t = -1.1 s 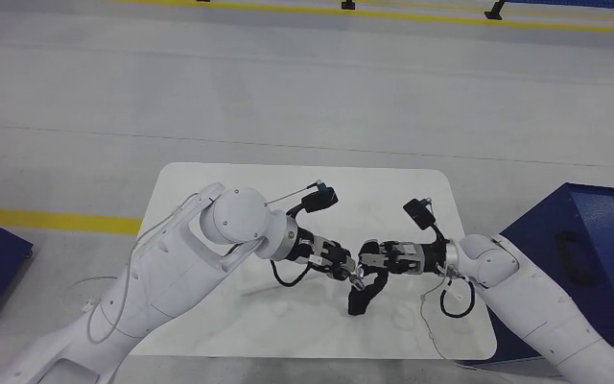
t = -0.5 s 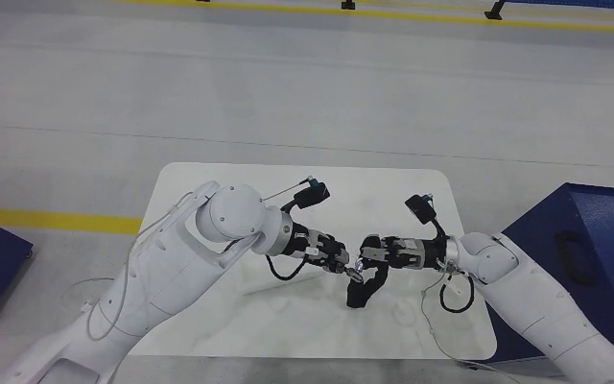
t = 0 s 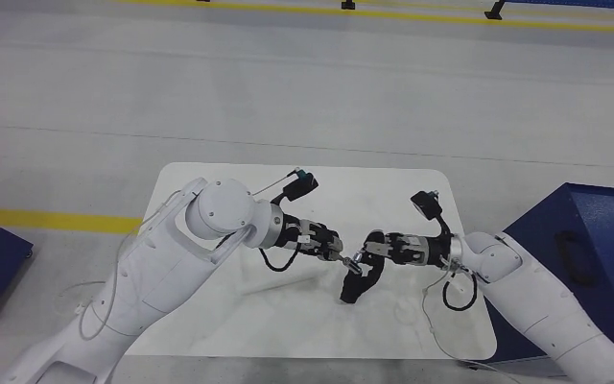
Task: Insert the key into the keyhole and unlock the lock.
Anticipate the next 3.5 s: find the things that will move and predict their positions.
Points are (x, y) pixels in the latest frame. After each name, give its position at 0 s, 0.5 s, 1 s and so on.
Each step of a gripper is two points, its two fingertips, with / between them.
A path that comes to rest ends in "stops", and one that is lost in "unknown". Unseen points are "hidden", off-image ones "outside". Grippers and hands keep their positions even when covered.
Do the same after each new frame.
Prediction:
black sleeved chain lock: (365, 269) (365, 267) (368, 265) (373, 267) (372, 278) (374, 281) (376, 284) (378, 287)
small key: (341, 258) (340, 259) (339, 259) (340, 262) (345, 267) (355, 270) (365, 272) (373, 274)
robot's left gripper: (343, 247)/(344, 247) (341, 247)/(342, 247) (341, 246)/(341, 246) (341, 251)/(342, 251) (346, 254)/(346, 253) (363, 262)/(363, 262) (360, 274)/(361, 274) (346, 250)/(386, 235)
robot's right gripper: (364, 245)/(363, 245) (364, 244)/(364, 243) (369, 237)/(369, 236) (381, 236)/(381, 235) (384, 236)/(395, 224) (399, 223)/(420, 204) (403, 230)/(423, 213) (402, 230)/(422, 210)

